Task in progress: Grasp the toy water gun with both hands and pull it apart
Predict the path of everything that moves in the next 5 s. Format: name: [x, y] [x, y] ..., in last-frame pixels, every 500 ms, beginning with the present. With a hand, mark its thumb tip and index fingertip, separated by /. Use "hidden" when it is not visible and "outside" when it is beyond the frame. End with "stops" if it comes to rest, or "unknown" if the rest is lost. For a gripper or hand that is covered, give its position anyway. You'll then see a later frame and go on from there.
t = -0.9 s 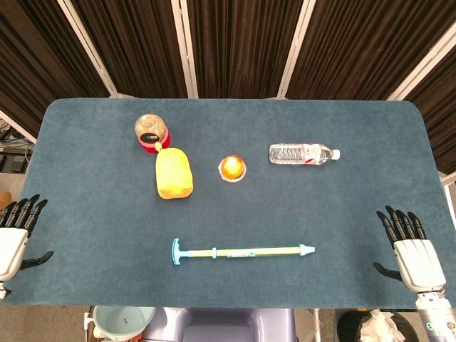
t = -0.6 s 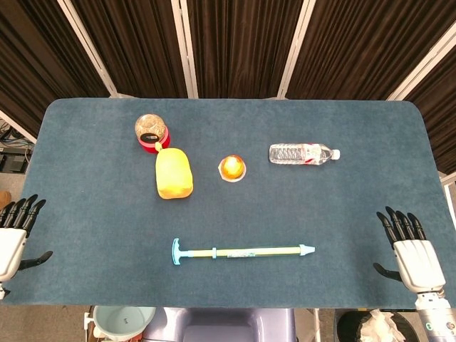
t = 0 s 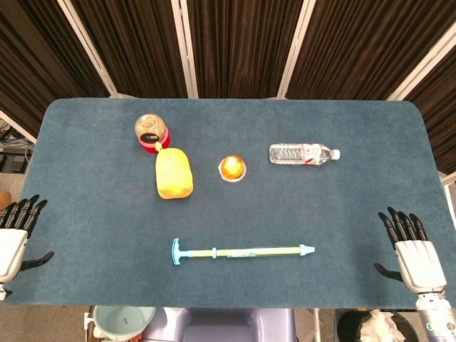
blue and yellow toy water gun: [243, 252] [243, 252] [243, 252] [243, 252] [243, 252] [243, 252] [243, 254] [236, 251] [240, 244] [244, 241] [245, 240]
left robot hand: [54, 253]/[47, 200] [78, 257]/[80, 211] [124, 271]/[135, 235] [154, 268]/[163, 238] [178, 267]/[187, 241] [187, 264]/[195, 242] [189, 264]/[195, 244] [181, 259]/[187, 241] [186, 256]/[193, 237] [190, 253]/[197, 235] [192, 250]/[198, 233]
right robot hand: [375, 264]/[379, 213] [375, 264]/[379, 214] [376, 264]/[380, 214] [376, 264]/[380, 216] [375, 263]/[380, 215] [375, 262]/[381, 215] [374, 263]/[379, 217] [370, 266]/[373, 222] [340, 277]/[338, 238] [323, 275]/[320, 241] [310, 267]/[309, 235]

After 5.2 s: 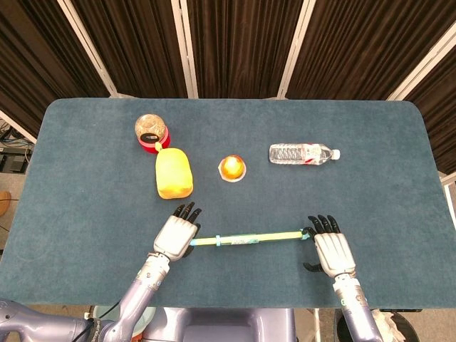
blue and yellow toy water gun: [246, 239] [245, 239] [245, 239] [244, 239] [244, 233] [251, 224] [258, 218] [264, 214] [269, 212] [272, 210] [274, 210]
left robot hand: [192, 249]/[199, 232] [191, 247]/[197, 230] [191, 246]/[197, 229] [190, 245]/[196, 228] [188, 241]/[191, 225] [184, 235]/[183, 221] [179, 232]/[177, 220] [173, 230]/[172, 217] [168, 227]/[166, 215] [166, 227]/[164, 214] [165, 228]/[163, 213]
right robot hand: [304, 264]/[303, 232] [296, 253]/[296, 227] [297, 247]/[299, 227] [297, 244]/[299, 227] [298, 237]/[300, 219] [310, 224]/[313, 207] [327, 216]/[332, 199] [347, 211]/[352, 194] [362, 208]/[367, 191] [370, 207]/[376, 190] [377, 207]/[384, 188]

